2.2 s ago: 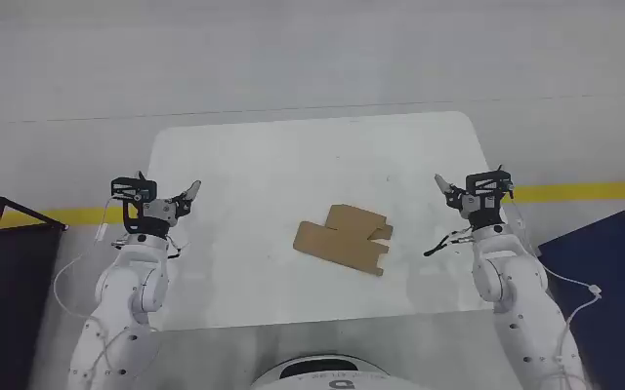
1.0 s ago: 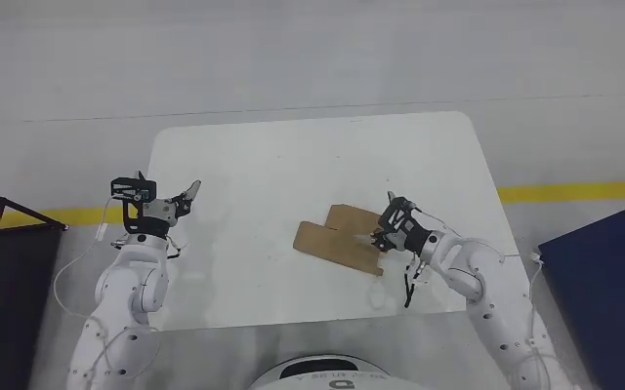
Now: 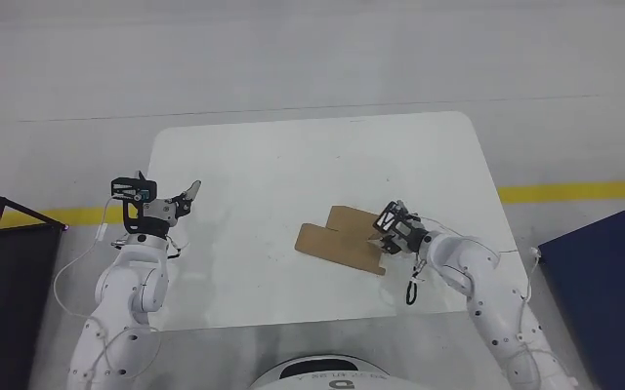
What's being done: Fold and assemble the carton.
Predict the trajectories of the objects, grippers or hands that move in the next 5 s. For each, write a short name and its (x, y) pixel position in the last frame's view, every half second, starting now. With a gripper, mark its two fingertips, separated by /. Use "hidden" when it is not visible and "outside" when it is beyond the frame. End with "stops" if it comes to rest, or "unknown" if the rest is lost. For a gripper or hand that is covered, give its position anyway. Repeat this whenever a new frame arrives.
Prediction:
brown cardboard carton: (348, 240) (348, 240) (348, 240) (348, 240) (352, 239) (373, 237) (386, 235) (393, 234) (393, 234) (393, 234) (405, 226)
robot's right gripper: (367, 245)/(399, 204) (379, 258)/(405, 219) (379, 267)/(393, 233) (382, 260)/(391, 234) (385, 252)/(388, 245) (414, 250)/(421, 239) (430, 253)/(441, 239) (429, 252)/(442, 242) (426, 251)/(437, 244) (416, 252)/(423, 246) (424, 243)/(424, 243)

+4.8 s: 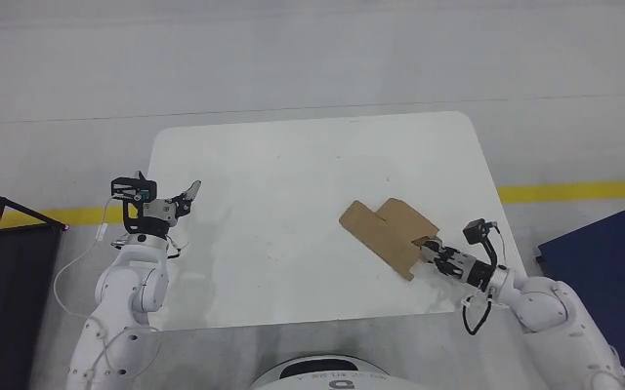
brown cardboard carton: (393, 234) (425, 215) (444, 200) (410, 192) (396, 180) (381, 173) (366, 173) (356, 179) (358, 173) (349, 158) (322, 136)
robot's left gripper: (137, 175)/(202, 183) (137, 175)/(202, 183) (137, 175)/(202, 183) (147, 167)/(212, 179) (200, 156)/(257, 173) (266, 191)/(290, 175) (330, 208)/(330, 170) (349, 196)/(350, 156) (351, 185)/(354, 157) (345, 158)/(345, 158) (309, 123)/(309, 122)
robot's right gripper: (419, 248)/(420, 248) (446, 225)/(446, 225) (467, 206)/(468, 206) (445, 191)/(445, 191) (423, 179)/(423, 179) (410, 172)/(410, 172) (401, 173)/(401, 173) (388, 181)/(388, 180) (386, 180)/(386, 180) (386, 173)/(385, 171) (437, 183)/(432, 161)

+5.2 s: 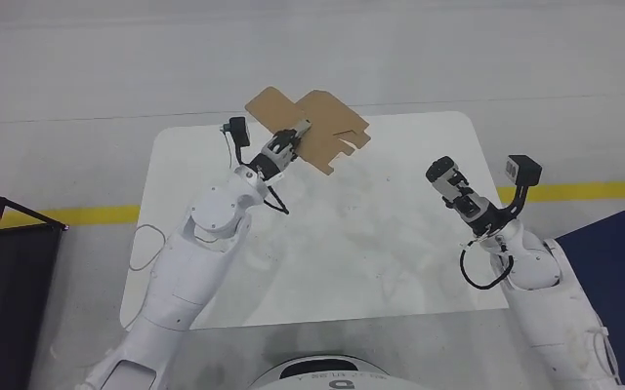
brown cardboard carton: (311, 127) (310, 66) (335, 84) (326, 68) (300, 60) (314, 72) (322, 88) (330, 103) (331, 120) (340, 154) (342, 163)
robot's left gripper: (310, 122)/(310, 122) (300, 64)/(299, 64) (326, 80)/(325, 80) (316, 68)/(315, 67) (315, 67)/(314, 67) (319, 75)/(318, 75) (321, 72)/(320, 72) (325, 99)/(324, 99) (321, 97)/(321, 96) (338, 157)/(339, 157) (343, 170)/(343, 170)
robot's right gripper: (438, 184)/(432, 161) (438, 184)/(432, 161) (438, 184)/(432, 161) (438, 184)/(432, 161) (438, 184)/(432, 161) (438, 184)/(432, 161) (438, 184)/(432, 161) (438, 184)/(432, 161) (438, 184)/(432, 161) (415, 188)/(414, 157) (395, 192)/(388, 161)

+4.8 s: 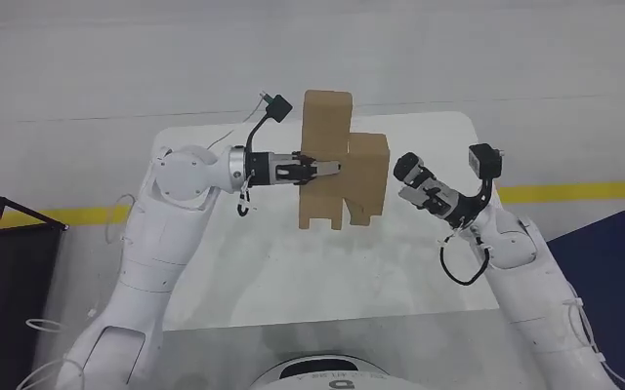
brown cardboard carton: (341, 163) (344, 164) (367, 136) (358, 145) (387, 121) (398, 116) (399, 116) (394, 113) (386, 117) (377, 124) (368, 133)
robot's left gripper: (341, 166)/(342, 167) (344, 168)/(344, 168) (313, 145)/(326, 157) (272, 134)/(283, 140) (271, 127)/(275, 130) (284, 124)/(277, 119) (323, 147)/(313, 135) (354, 155)/(362, 154) (369, 146)/(370, 146) (365, 139)/(365, 139) (354, 162)/(354, 162)
robot's right gripper: (403, 194)/(397, 159) (376, 187)/(371, 174) (394, 157)/(394, 157) (387, 158)/(387, 158) (405, 143)/(405, 144) (405, 145)/(405, 145) (400, 145)/(400, 145) (398, 145)/(398, 146) (392, 150)/(392, 150) (391, 140)/(392, 146) (471, 105)/(453, 129)

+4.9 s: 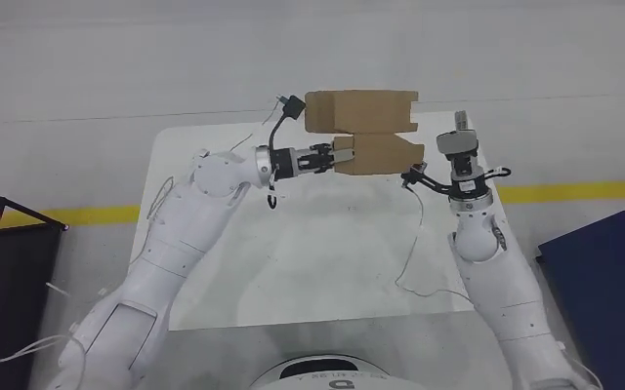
brown cardboard carton: (369, 130) (363, 147) (358, 164) (353, 155) (345, 139) (345, 137) (350, 141) (353, 151) (348, 136) stops
robot's left gripper: (355, 153)/(356, 153) (350, 181)/(350, 181) (347, 188)/(348, 188) (343, 188)/(343, 188) (328, 154)/(328, 153) (336, 160)/(336, 160) (337, 161)/(338, 161) (331, 152)/(331, 152) (329, 139)/(329, 139) (323, 138)/(323, 139) (324, 148)/(325, 148)
robot's right gripper: (459, 112)/(451, 130) (455, 86)/(399, 131) (419, 79)/(369, 134) (436, 74)/(380, 132) (452, 103)/(391, 157) (402, 136)/(373, 188) (373, 157)/(363, 183) (365, 179)/(364, 182) (381, 160)/(368, 210) (433, 135)/(401, 187) (458, 110)/(405, 163)

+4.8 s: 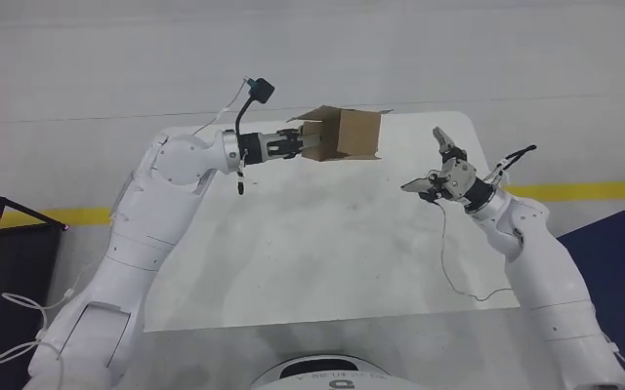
brown cardboard carton: (347, 134) (342, 133) (341, 131) (345, 133) (351, 144) (350, 134) (345, 113) (351, 119) (363, 141) (356, 143) (348, 145)
robot's left gripper: (323, 139)/(323, 139) (319, 143)/(319, 143) (319, 143)/(319, 143) (327, 149)/(327, 149) (330, 152)/(330, 152) (333, 146)/(333, 146) (325, 126)/(325, 126) (343, 147)/(343, 148) (343, 159)/(343, 159) (331, 142)/(331, 142) (331, 150)/(331, 150)
robot's right gripper: (437, 128)/(401, 181) (460, 113)/(430, 139) (459, 114)/(430, 138) (455, 124)/(409, 135) (432, 142)/(393, 150) (419, 173)/(383, 172) (450, 143)/(412, 141) (455, 111)/(432, 119) (460, 110)/(438, 110) (389, 177)/(395, 143) (390, 126)/(415, 106)

